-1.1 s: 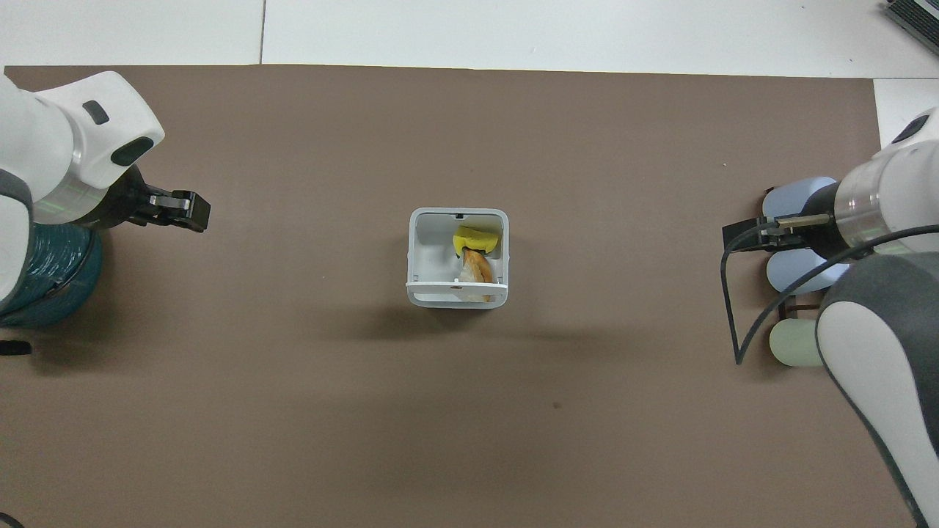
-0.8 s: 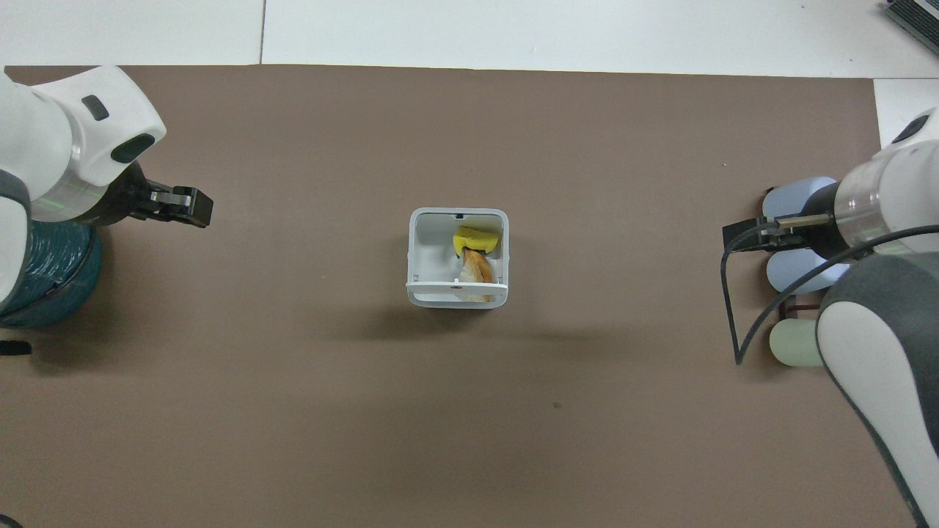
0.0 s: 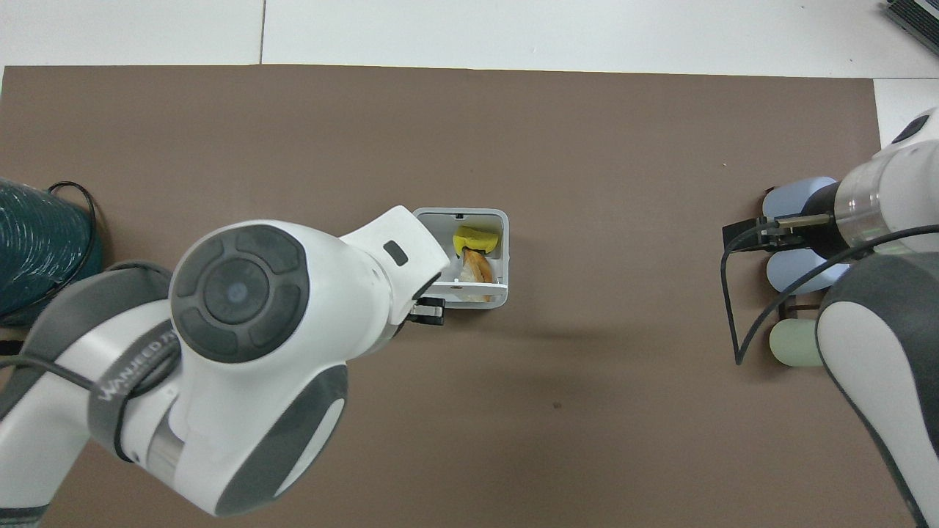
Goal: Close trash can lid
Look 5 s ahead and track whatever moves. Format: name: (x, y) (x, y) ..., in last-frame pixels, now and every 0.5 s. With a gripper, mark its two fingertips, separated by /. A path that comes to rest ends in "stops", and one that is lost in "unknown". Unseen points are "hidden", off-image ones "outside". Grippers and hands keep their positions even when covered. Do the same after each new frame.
white trash can lid: (456, 292) (456, 292) (458, 267) (458, 258) stops
robot's left gripper: (404, 303)/(391, 302) (464, 288)/(460, 288) (462, 238)/(461, 238) (457, 218)/(456, 218) (449, 215)/(449, 215) (452, 212)/(452, 212) (439, 213)/(439, 213) (352, 185)/(351, 185) (231, 183)/(230, 183) (168, 195)/(153, 194) (161, 188)/(81, 183)

